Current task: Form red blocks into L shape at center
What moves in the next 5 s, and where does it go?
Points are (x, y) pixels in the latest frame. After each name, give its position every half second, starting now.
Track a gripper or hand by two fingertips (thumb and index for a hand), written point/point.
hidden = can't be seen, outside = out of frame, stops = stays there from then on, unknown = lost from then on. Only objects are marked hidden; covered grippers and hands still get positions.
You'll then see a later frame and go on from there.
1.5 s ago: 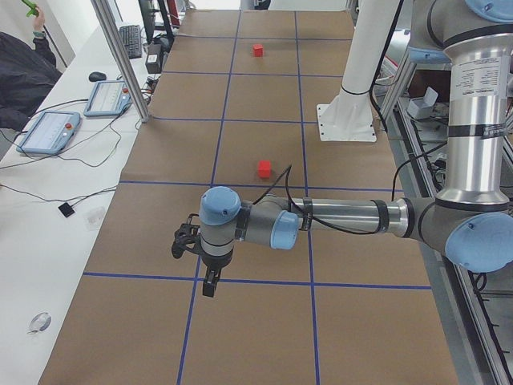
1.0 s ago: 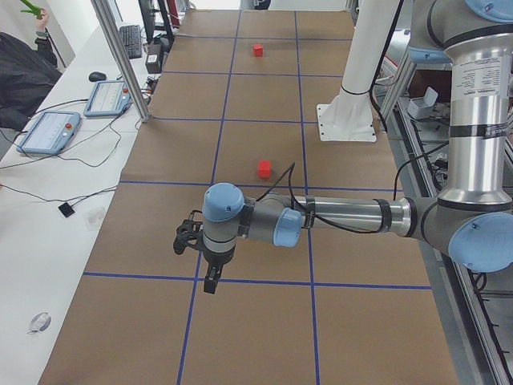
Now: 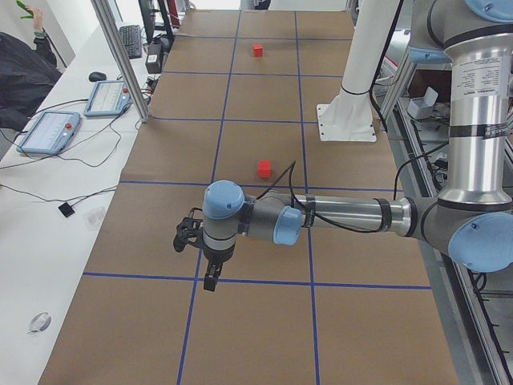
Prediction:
red block: (264, 168) hidden hidden hidden hidden (264, 168) (264, 168) (264, 168) (265, 165) (266, 160) (259, 146)
human hand on the right: (31, 12)/(26, 7) (25, 15)/(19, 10) (18, 17)/(12, 14) (14, 19)/(7, 16) (16, 19)/(9, 16) (18, 19)/(10, 16) (19, 19)/(11, 17) (23, 17)/(15, 10) stops
robot's left gripper: (211, 286)/(221, 258) (206, 281)/(217, 253) (203, 254)/(215, 229) (211, 207)/(219, 185) (230, 179)/(235, 161) (251, 161)/(251, 144) (258, 164)/(257, 148) (260, 169)/(260, 154) (261, 173)/(261, 158) (262, 174)/(262, 164) (258, 150)/(258, 141)

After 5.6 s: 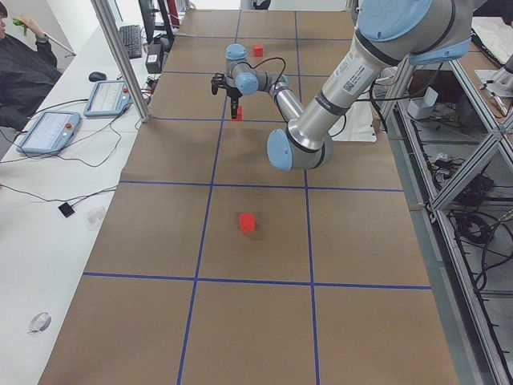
green-handled reacher tool: (45, 38) (43, 36) (41, 34) (39, 31) (38, 28) (33, 26) (27, 24) (43, 29) (59, 35) (75, 40) (79, 43)
human hand on the right: (21, 22)/(14, 18) (19, 23)/(12, 20) (18, 23)/(11, 19) (18, 22)/(11, 17) (18, 22)/(10, 15) (20, 31)/(11, 28) (22, 41)/(12, 42) (34, 44)/(25, 44) (46, 48)/(39, 46) (58, 51)/(53, 48) (62, 53)/(64, 51)
robot's left gripper: (234, 119)/(235, 111) (235, 116)/(236, 110) (238, 120)/(239, 113) (239, 121)/(240, 114) (239, 121)/(240, 112) (231, 113)/(232, 100) (223, 115)/(225, 102) (221, 118)/(224, 104) stops
robot's right gripper: (256, 6)/(255, 0) (256, 6)/(255, 0) (256, 6)/(255, 1) (256, 6)/(255, 1) (256, 6)/(255, 1) (253, 7)/(252, 1) (252, 27)/(251, 21) (254, 40)/(252, 34) (257, 46)/(255, 40) (260, 51)/(257, 43) (260, 52)/(257, 46)

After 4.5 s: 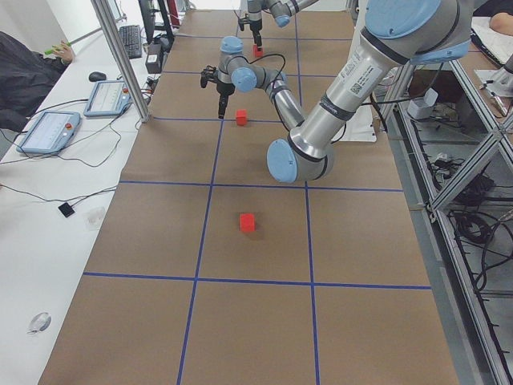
red block: (257, 50) (252, 50) (247, 50) (233, 59) (220, 67) hidden hidden hidden hidden hidden hidden
green-handled reacher tool: (75, 40) (79, 43) (83, 46) (91, 48) (98, 50) stops
human hand on the right: (58, 51)/(53, 48) (62, 54)/(64, 51) (67, 56)/(75, 54) (73, 57)/(82, 54) (72, 55)/(78, 50) (36, 41)/(31, 35) (21, 33)/(16, 28) (10, 26)/(3, 22) stops
robot's left gripper: (221, 118)/(224, 105) (221, 119)/(224, 105) (223, 122)/(226, 108) (228, 144)/(232, 129) (229, 161)/(235, 145) (228, 163)/(234, 147) stops
robot's right gripper: (260, 51)/(257, 44) (260, 52)/(257, 47) (251, 52)/(249, 48) (228, 53)/(227, 49) (221, 71)/(222, 66) (240, 89)/(240, 84) (261, 109)/(261, 102) (265, 116)/(264, 109) (256, 117)/(256, 110) stops

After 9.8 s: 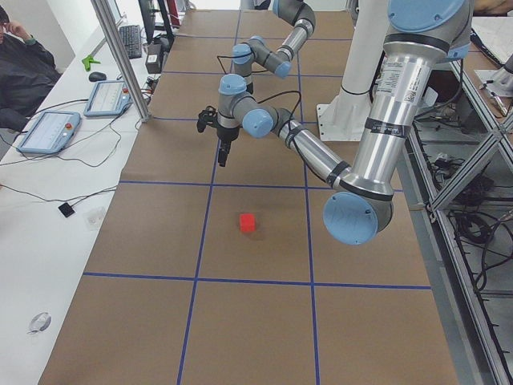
red block: (247, 222) (247, 222) (247, 222) (247, 222) (247, 222) (247, 222) (247, 222) (247, 222) (247, 222) (240, 212) (227, 193)
human hand on the right: (10, 29)/(3, 26) (10, 29)/(3, 26) (10, 29)/(3, 26) (12, 29)/(6, 25) (19, 28)/(16, 22) (26, 27)/(26, 19) (27, 37)/(28, 31) (23, 56)/(25, 56) (19, 75)/(21, 81) (17, 84)/(19, 92) (16, 85)/(17, 93)
robot's left gripper: (222, 166)/(228, 149) (222, 165)/(227, 149) (222, 167)/(227, 150) (230, 187)/(234, 170) (239, 219)/(242, 199) (239, 228)/(240, 207) (238, 229)/(238, 209) (240, 231)/(240, 211) (243, 233)/(243, 213) (242, 228)/(243, 215) (231, 217)/(231, 205)
robot's right gripper: (248, 117)/(248, 111) (247, 118)/(248, 110) (241, 112)/(243, 102) (225, 85)/(228, 76) (214, 63)/(214, 53) (216, 60)/(216, 51) stops

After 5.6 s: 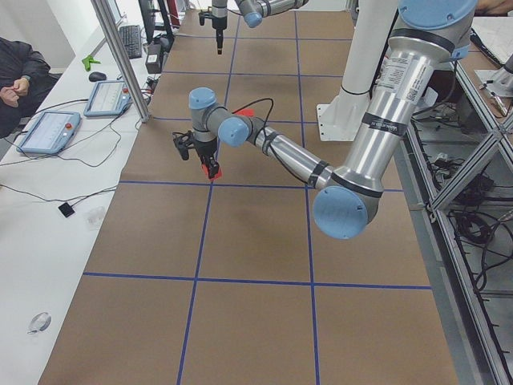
red block: (212, 170) (220, 148) (227, 128) (227, 126) (227, 125) (229, 123) (232, 123) (235, 123) stops
human hand on the left: (13, 88)/(18, 95) (13, 89)/(18, 95) (13, 89)/(18, 95) (13, 89)/(18, 95) (13, 89)/(18, 95) (15, 89)/(20, 96) (19, 89)/(25, 96) (24, 88)/(31, 97) (27, 88)/(34, 97) stops
robot's left gripper: (212, 176)/(206, 168) (227, 148)/(217, 143) (232, 132)/(222, 131) (233, 129)/(222, 128) (234, 130)/(223, 130) (236, 127)/(226, 127) (240, 127)/(230, 127) (242, 127)/(232, 127) stops
robot's right gripper: (221, 54)/(220, 46) (228, 51)/(227, 43) stops

